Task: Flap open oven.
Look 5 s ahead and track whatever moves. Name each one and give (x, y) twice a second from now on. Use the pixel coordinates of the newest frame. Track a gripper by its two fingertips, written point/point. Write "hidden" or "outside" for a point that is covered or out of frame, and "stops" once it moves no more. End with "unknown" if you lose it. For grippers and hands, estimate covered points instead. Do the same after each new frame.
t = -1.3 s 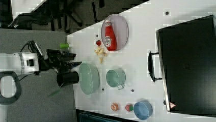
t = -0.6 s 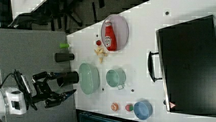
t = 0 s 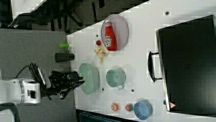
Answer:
oven door with black handle: (159, 66) (159, 66) (159, 66) (159, 66) (159, 66) (159, 66) (157, 66) (155, 66) (152, 66) stops
black two-finger gripper: (83, 78)/(85, 81) (97, 76)/(99, 78) (116, 73)/(118, 76) (142, 72)/(144, 73) (157, 70)/(158, 71) (159, 69)/(160, 70) (158, 67)/(159, 68) (152, 66)/(152, 67) (142, 65)/(143, 66) (145, 67)/(146, 68) (131, 64)/(132, 65)

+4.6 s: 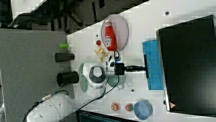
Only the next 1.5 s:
black two-finger gripper: (146, 68)/(146, 69) (125, 62)/(126, 64) (102, 61)/(104, 64) (80, 66)/(82, 70)

